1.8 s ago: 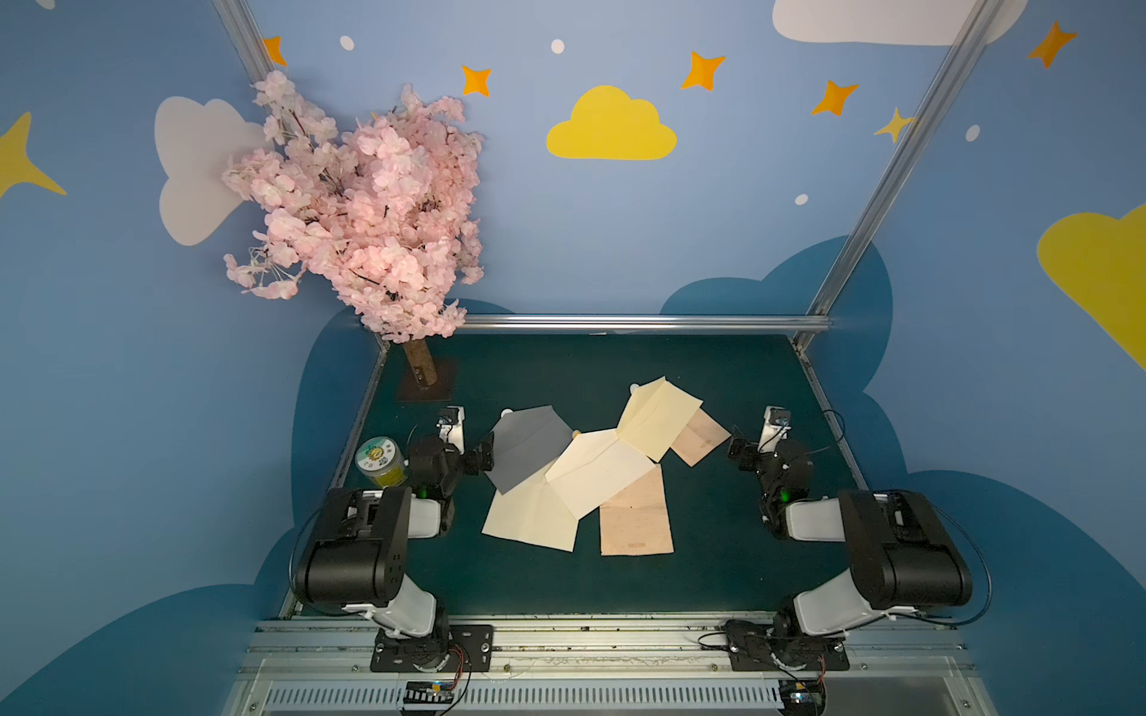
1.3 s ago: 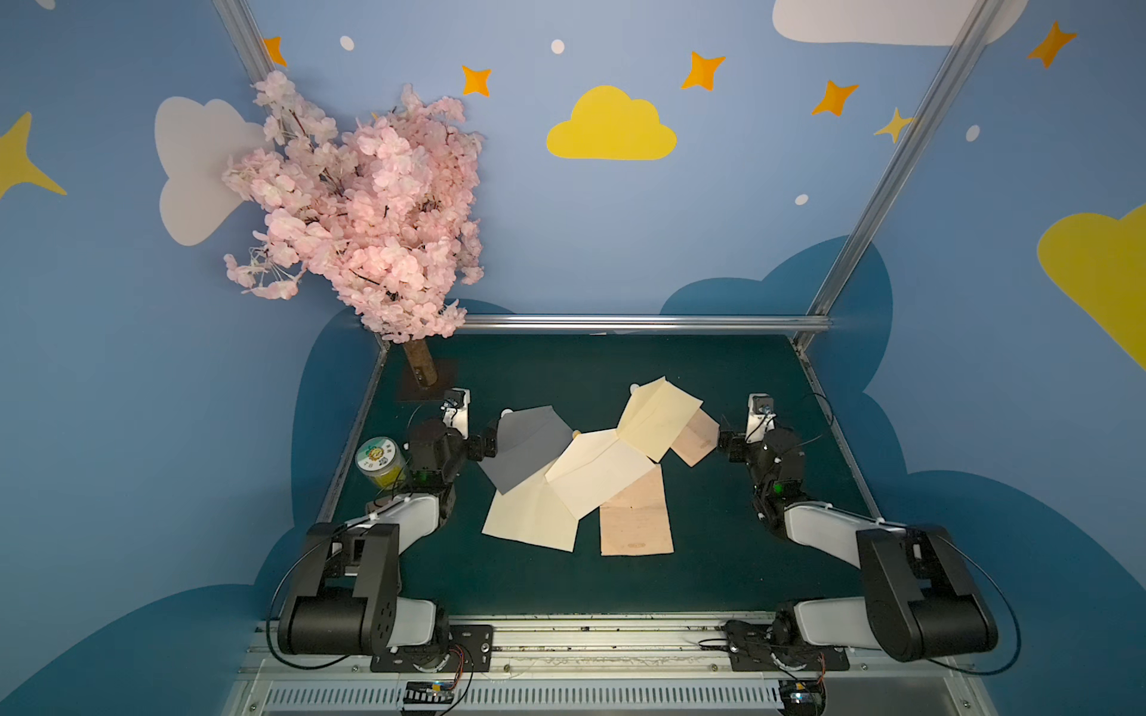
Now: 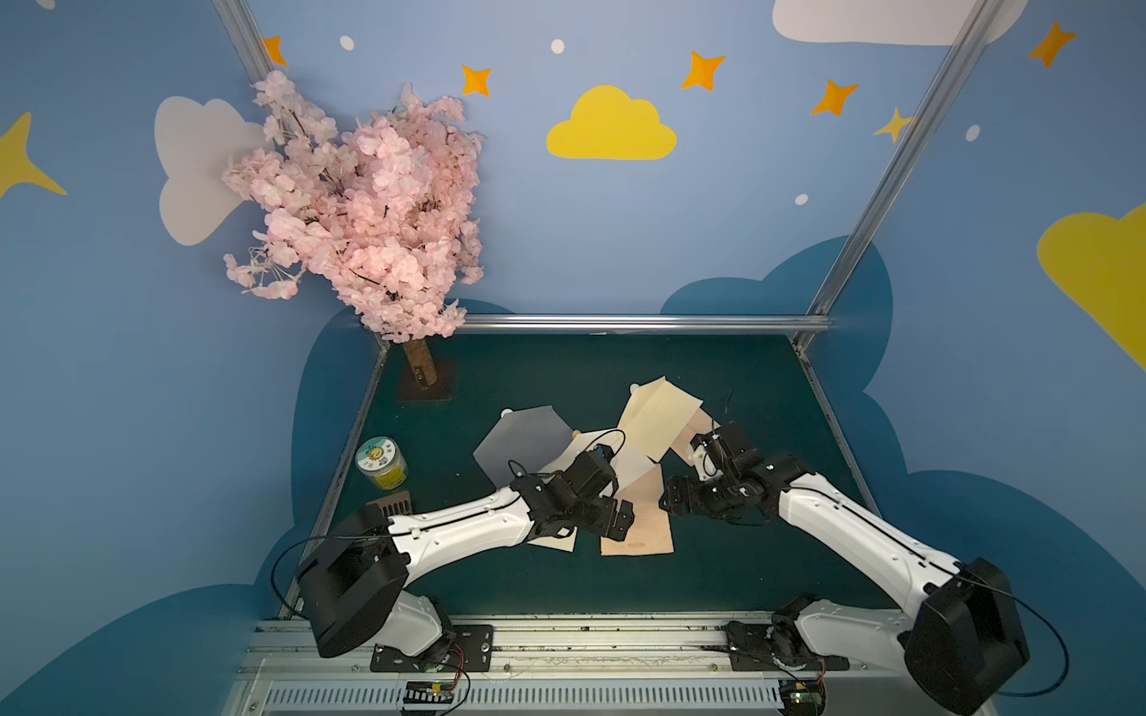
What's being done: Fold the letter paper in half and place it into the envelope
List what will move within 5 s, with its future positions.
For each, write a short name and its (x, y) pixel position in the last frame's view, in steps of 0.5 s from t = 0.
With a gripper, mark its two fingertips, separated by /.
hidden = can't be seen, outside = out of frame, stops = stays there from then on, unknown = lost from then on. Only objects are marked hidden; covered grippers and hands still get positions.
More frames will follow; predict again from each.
peach letter paper: (634, 508) (634, 508) (634, 507) (655, 480) (677, 453) (671, 446) (666, 456) stops
robot's left gripper: (590, 503)/(632, 517) (583, 514)/(625, 527) (573, 516)/(615, 529) (574, 500)/(614, 512) (593, 476)/(634, 485) (592, 477)/(634, 476) (591, 488)/(632, 478) (605, 493)/(640, 478) (614, 489)/(646, 472) (625, 480)/(653, 463) (629, 473)/(648, 461)
robot's right gripper: (662, 502)/(701, 505) (648, 528)/(674, 536) (647, 532)/(659, 536) (674, 515)/(674, 515) (686, 479)/(686, 479) (671, 466)/(671, 466) (659, 470)/(678, 490) (685, 474)/(685, 474) (689, 454)/(689, 454) (700, 456)/(700, 456) (699, 466)/(699, 466)

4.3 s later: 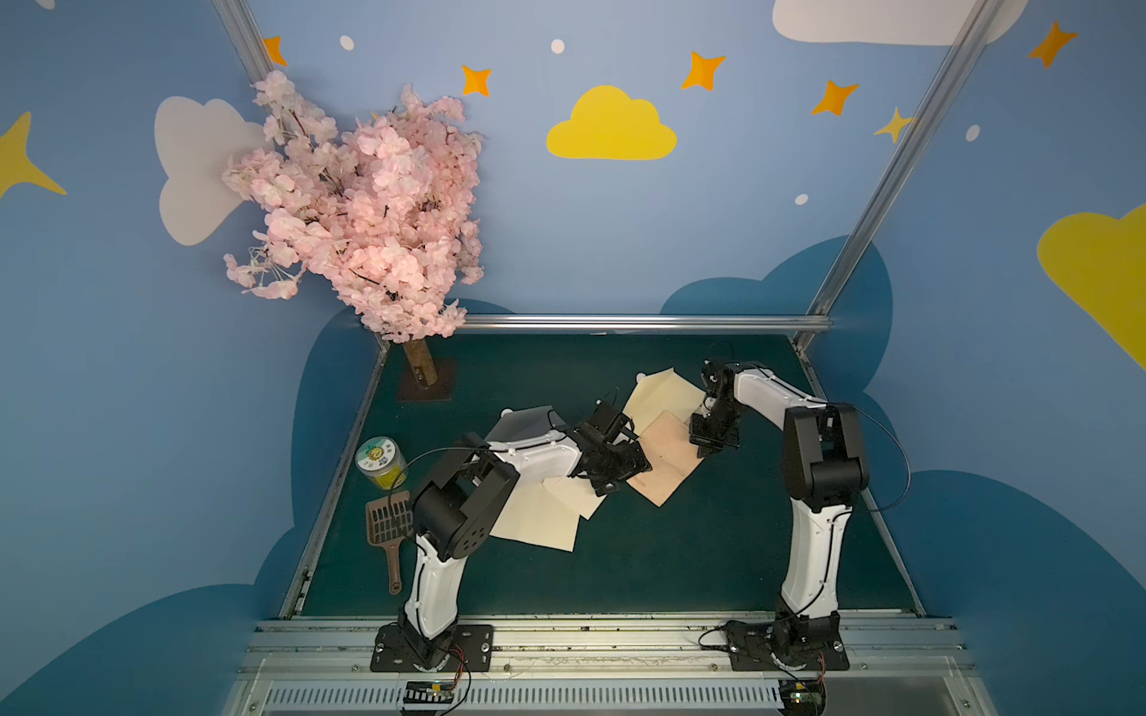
peach letter paper: (666, 456) (668, 455) (666, 455) (664, 455) (664, 475) (666, 490) stops
robot's left gripper: (620, 485)/(649, 467) (628, 476)/(651, 462) (627, 469)/(639, 463) (626, 463)/(626, 462) (620, 482)/(620, 482) (620, 480)/(631, 478) (647, 464)/(660, 457) (655, 476)/(664, 469) (653, 476)/(674, 462) stops
robot's right gripper: (698, 455)/(698, 455) (700, 457)/(700, 457) (693, 483)/(693, 483) (697, 473)/(697, 473) (686, 479)/(686, 479) (685, 504)/(685, 504) (684, 505)/(684, 505) (686, 504)/(686, 504) (698, 487)/(698, 487) (702, 476)/(702, 476) (689, 490)/(689, 490)

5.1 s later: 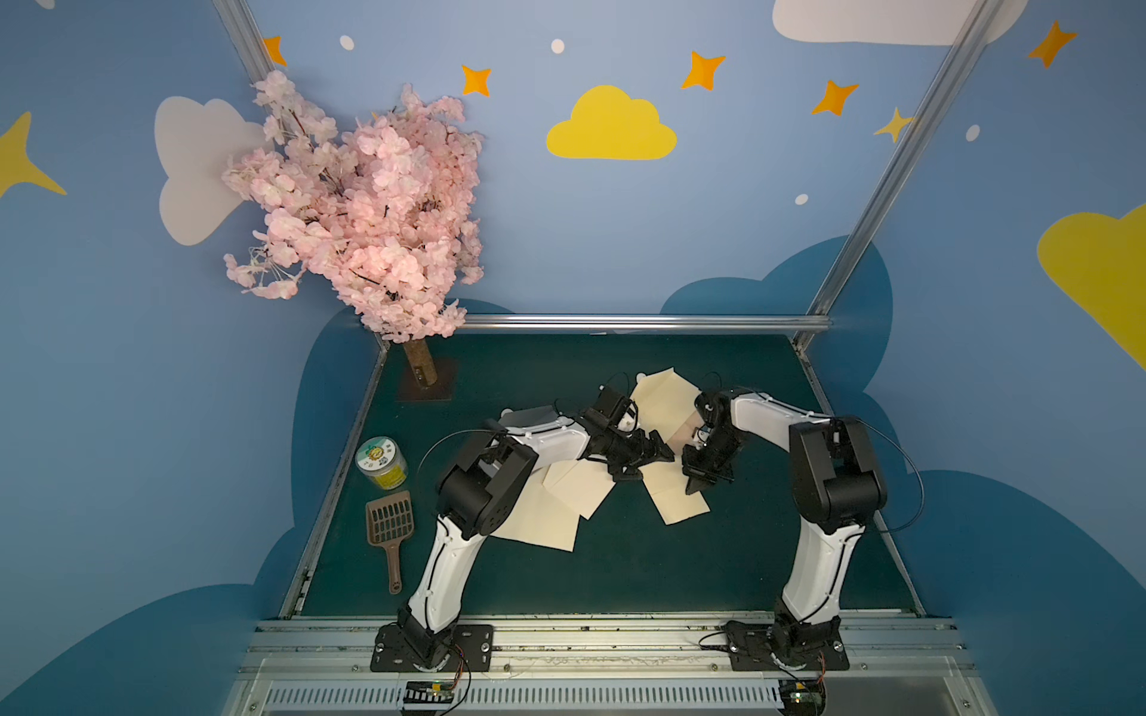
robot's left gripper: (644, 474)/(673, 458) (626, 483)/(656, 470) (630, 478)/(656, 465) (641, 473)/(663, 460) (649, 471)/(663, 462) (654, 474)/(660, 470) (656, 475)/(656, 474) (656, 483)/(663, 479) (661, 492)/(667, 488) (668, 502)/(668, 502) (677, 513)/(682, 509)

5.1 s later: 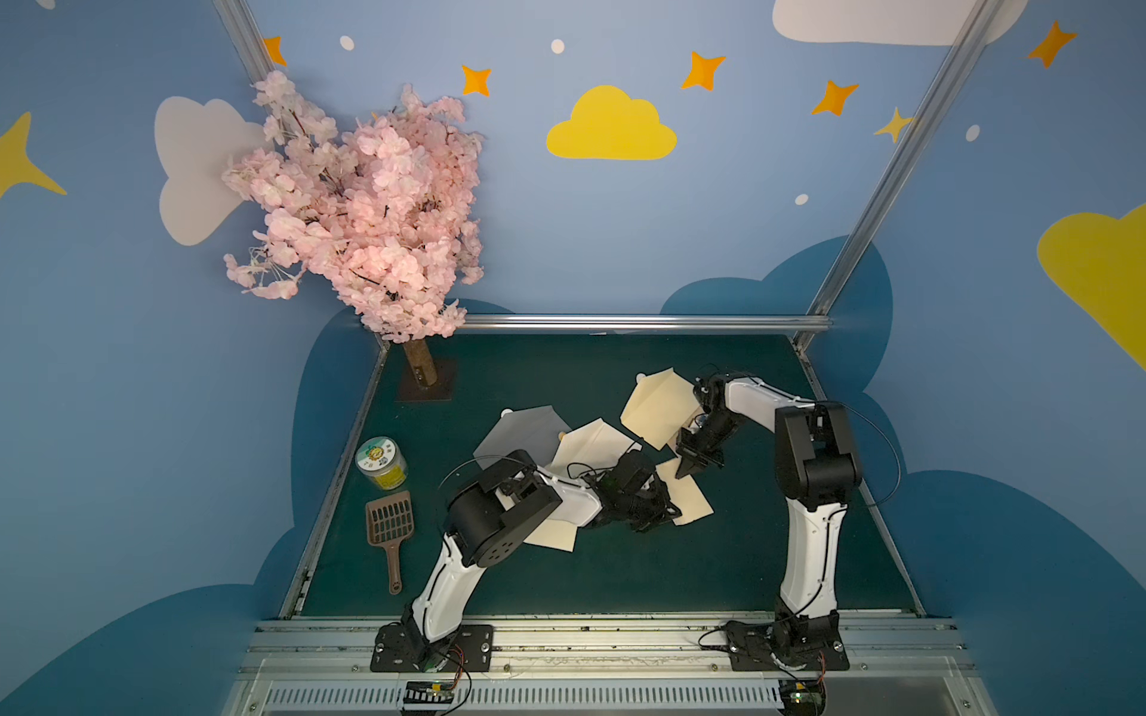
peach letter paper: (680, 490) (671, 493) (662, 502) (659, 496) (652, 495) (651, 492) (645, 480) (646, 475) (652, 462) (637, 462) (629, 445)
robot's left gripper: (680, 513)/(680, 512) (667, 508)/(667, 508) (654, 517)/(654, 517) (646, 498)/(646, 498) (642, 496)/(642, 496) (639, 490)/(639, 490) (635, 474)/(635, 474) (634, 471)/(636, 472) (601, 446)/(632, 452) (608, 422)/(627, 419) (624, 419)/(631, 415)
robot's right gripper: (678, 478)/(678, 478) (667, 464)/(693, 475) (660, 456)/(685, 466) (658, 461)/(687, 472) (649, 468)/(672, 476) (643, 473)/(661, 478) (640, 481)/(656, 485) (651, 481)/(653, 481) (657, 469)/(657, 469) (644, 471)/(644, 471) (634, 451)/(634, 451)

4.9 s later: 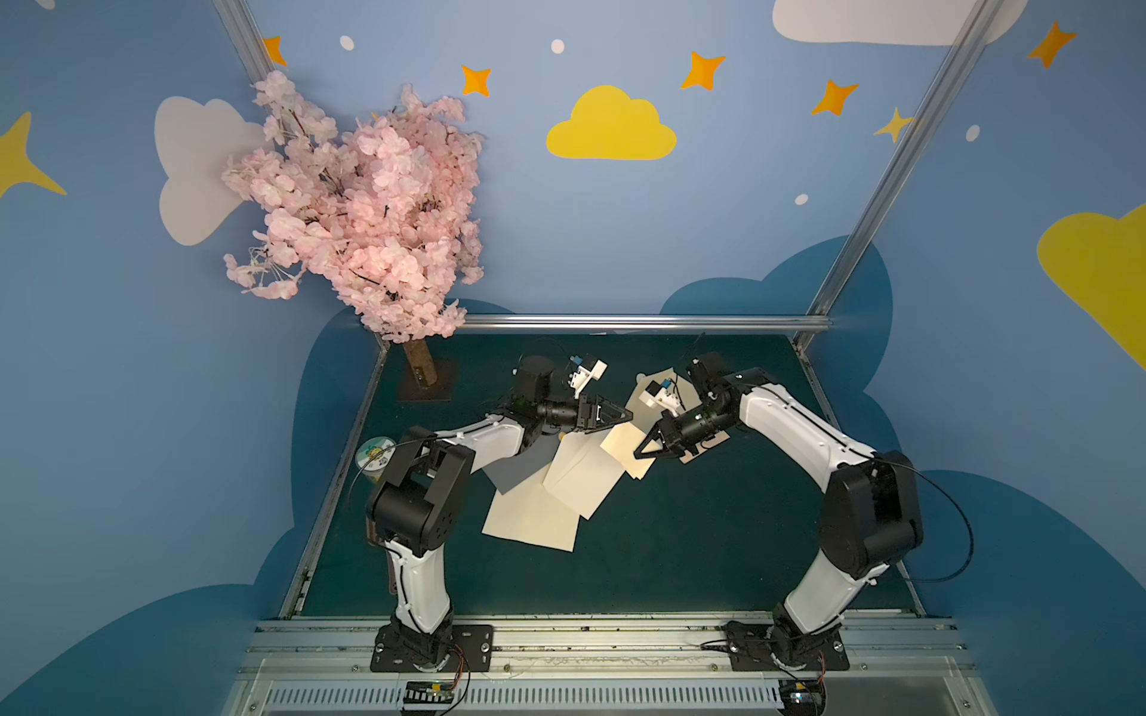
peach letter paper: (630, 449) (623, 426) (625, 410) (612, 385) (618, 385) (628, 391) (629, 392) (632, 390) (631, 392) (627, 388) (623, 385)
robot's left gripper: (623, 420)/(631, 416) (628, 418)/(631, 416) (630, 400)/(630, 400) (611, 377)/(611, 377) (617, 380)/(617, 380) (612, 383)/(616, 371) (613, 388)/(614, 379) (613, 392)/(617, 377) (609, 395)/(618, 375) (613, 394)/(618, 385) (614, 382)/(614, 382)
robot's right gripper: (636, 456)/(636, 456) (630, 436)/(630, 436) (624, 428)/(636, 437) (621, 406)/(631, 423) (623, 385)/(624, 388) (634, 391)/(634, 391) (637, 393)/(637, 393) (639, 393)/(639, 393) (639, 393)/(639, 393) (633, 387)/(633, 387) (624, 385)/(632, 405)

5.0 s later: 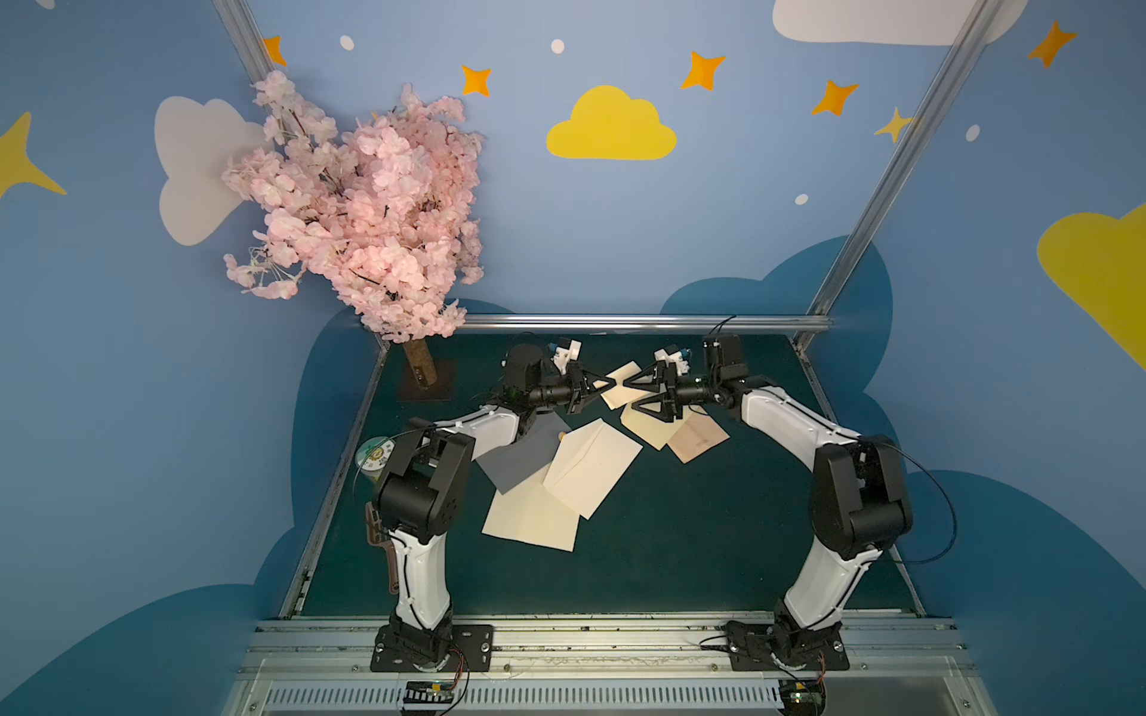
peach letter paper: (623, 385) (619, 385) (616, 385) (620, 392) (616, 394) (620, 417) (623, 430) (628, 437) (634, 443) (636, 447) (625, 444)
cream envelope: (593, 467) (593, 467) (593, 467) (593, 467) (593, 467) (593, 467) (593, 467) (591, 467) (594, 462) (600, 461) (616, 473)
robot's left gripper: (614, 382)/(614, 382) (611, 380)/(612, 379) (607, 383)/(607, 383) (601, 399)/(615, 381) (563, 433)/(598, 415) (549, 428)/(585, 426) (555, 437)/(583, 439) (559, 442)/(580, 443) (573, 441)/(573, 441) (586, 431)/(586, 431) (608, 438)/(608, 438)
robot's right gripper: (624, 385)/(632, 405) (618, 375)/(619, 390) (614, 379)/(615, 388) (616, 394)/(616, 394) (612, 397)/(612, 397) (616, 423)/(616, 423) (621, 436)/(621, 436) (627, 441)/(627, 441) (631, 443)/(631, 443) (640, 455)/(640, 455) (626, 451)/(626, 451)

